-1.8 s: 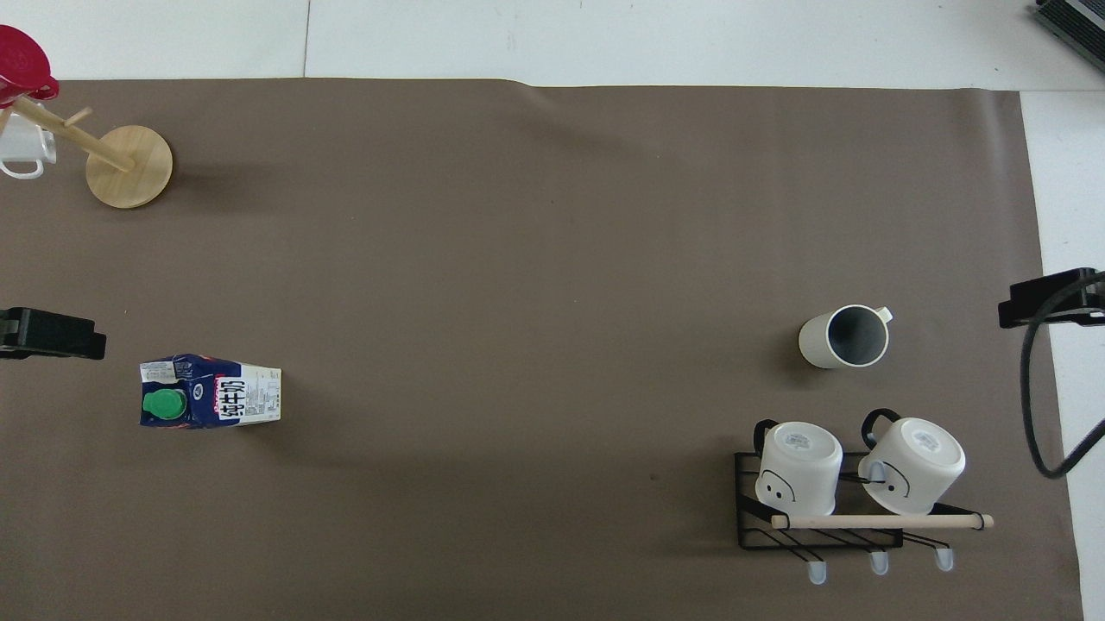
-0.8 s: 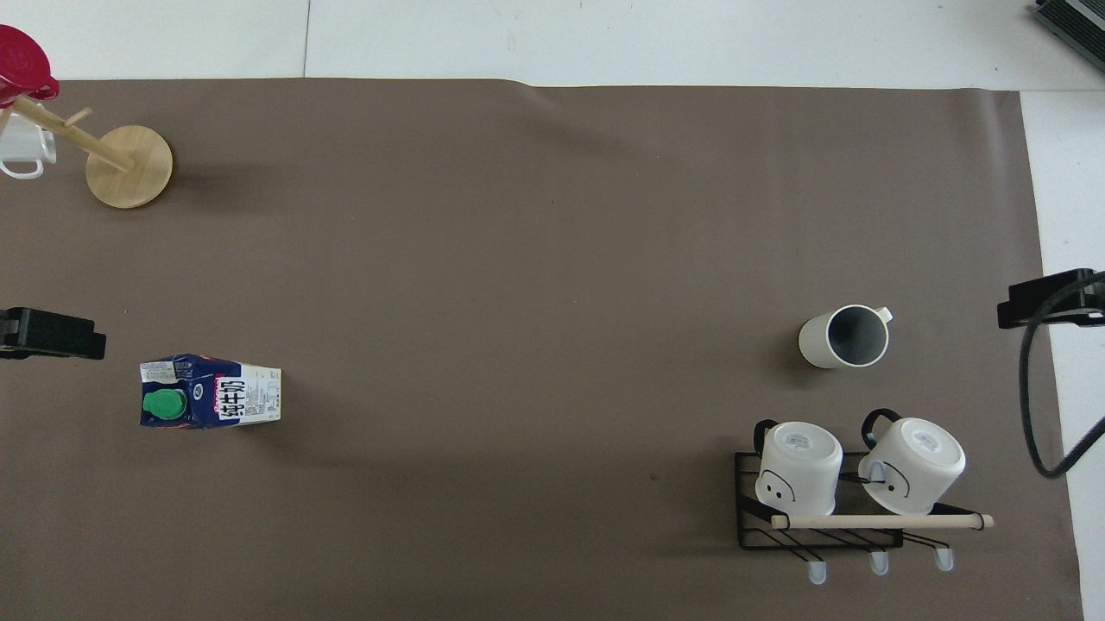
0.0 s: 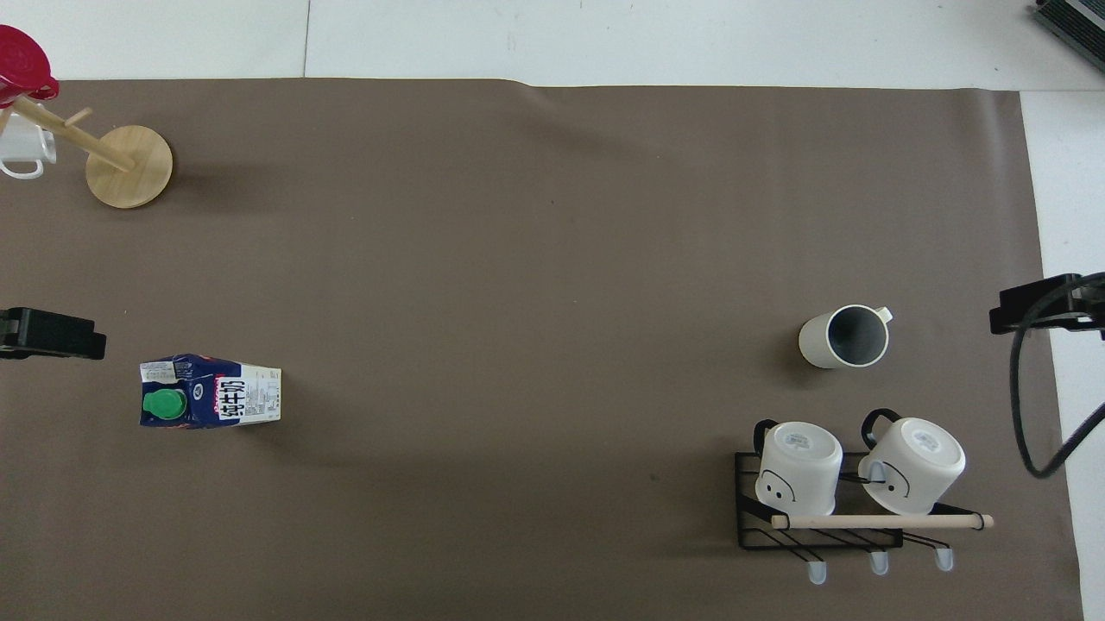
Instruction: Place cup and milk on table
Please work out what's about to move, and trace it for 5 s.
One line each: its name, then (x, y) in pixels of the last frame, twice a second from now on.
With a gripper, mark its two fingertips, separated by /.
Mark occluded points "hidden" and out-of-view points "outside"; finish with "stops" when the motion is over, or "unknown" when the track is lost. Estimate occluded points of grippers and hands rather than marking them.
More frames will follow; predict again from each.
white cup with dark interior: (844, 336) (844, 336) (844, 336) (844, 336) (844, 336) (844, 336) (842, 328) (836, 308) (811, 307) (766, 322) hidden
robot's right gripper: (1103, 326)/(1000, 321) (1019, 317)/(929, 311) (917, 334)/(843, 329) (881, 335)/(814, 331) (860, 334)/(797, 331) (842, 333)/(805, 331) (816, 326)/(814, 326) (811, 293)/(809, 292) (835, 287)/(832, 286) (737, 311)/(733, 310) (625, 347)/(622, 346)

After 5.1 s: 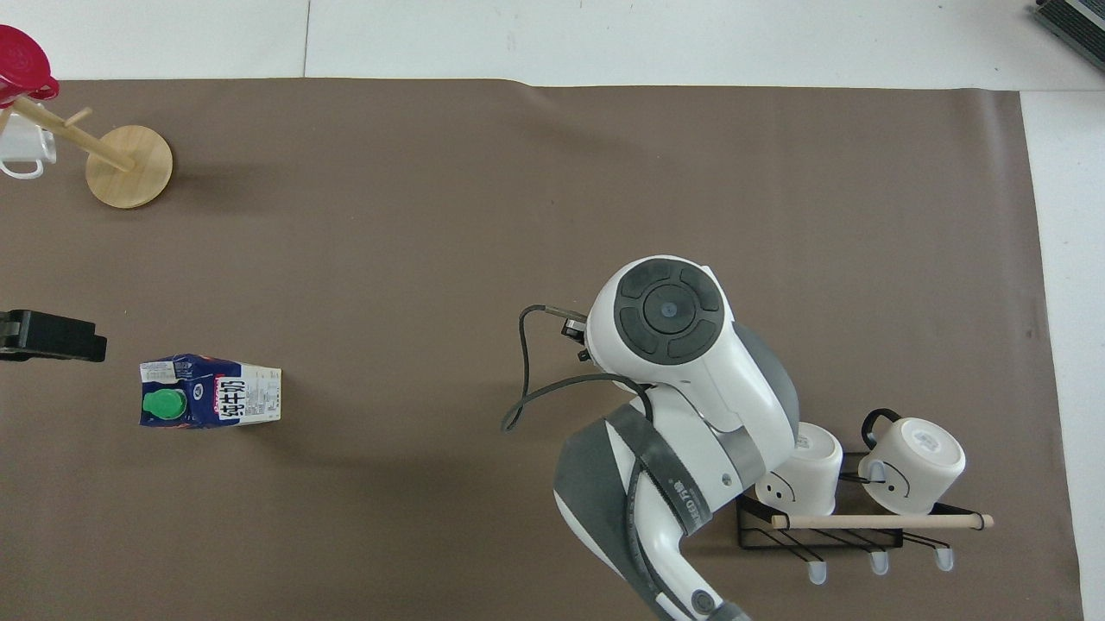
blue and white milk carton: (211, 392) (211, 392) (211, 392) (211, 392) (211, 392) (211, 392) (211, 392) (210, 391) (209, 385) (249, 375) (365, 384)
robot's left gripper: (92, 347)/outside (97, 350)/outside (124, 362)/(27, 362) (151, 379)/(61, 374) (166, 390)/(79, 385) (191, 377)/(108, 370) (212, 387)/(135, 380) (218, 391)/(147, 383) (198, 382)/(160, 377) (249, 367)/(212, 368) (368, 376)/(331, 380)
robot's right gripper: (616, 349)/(613, 348) (559, 365)/(556, 364) (550, 357)/(547, 356) (549, 357)/(546, 356) (549, 358)/(546, 357) (557, 360)/(539, 355) (571, 357)/(508, 339) (633, 346)/(560, 329) (738, 332)/(660, 322) (869, 318)/(786, 307) (974, 320)/(889, 307)

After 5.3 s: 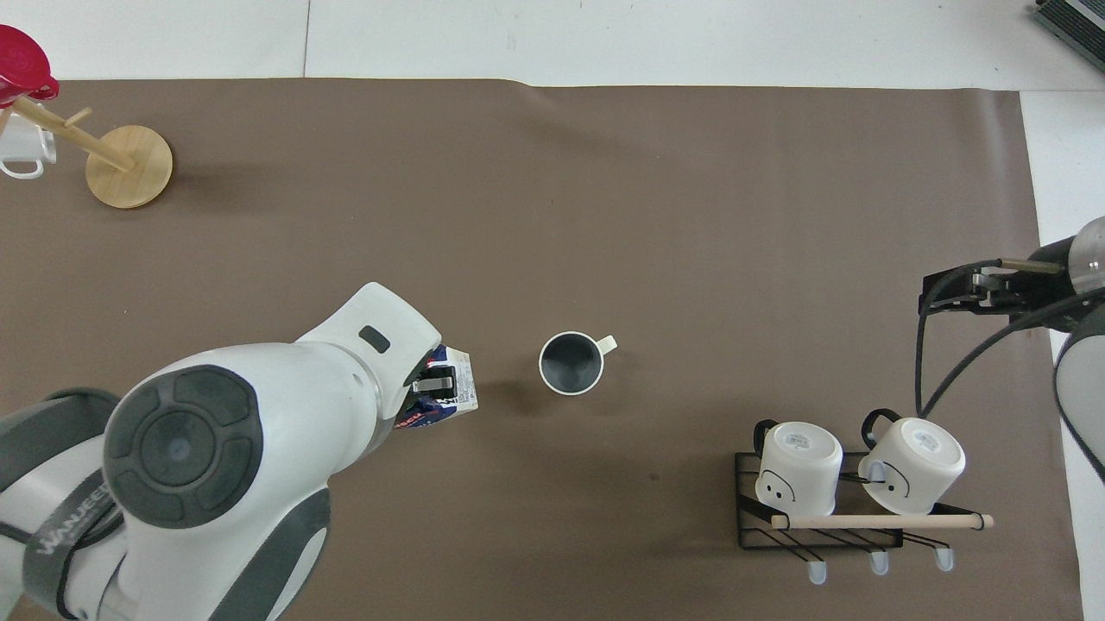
blue and white milk carton: (421, 386) (458, 371) hidden hidden hidden hidden (459, 359) stops
robot's left gripper: (423, 375)/(386, 379) (465, 358)/(429, 361) (490, 364)/(456, 368) (479, 360)/(445, 363) (476, 361)/(440, 362) (487, 361)/(429, 362) (491, 344)/(413, 350) (430, 351)/(342, 365) (256, 317)/(155, 324) (139, 318)/(29, 325) (104, 333)/outside
robot's right gripper: (1011, 318)/(925, 305) (1053, 304)/(957, 291) outside/(1003, 310) (1103, 323)/(998, 313) outside/(1000, 314) outside/(1000, 319) outside/(1007, 318) stops

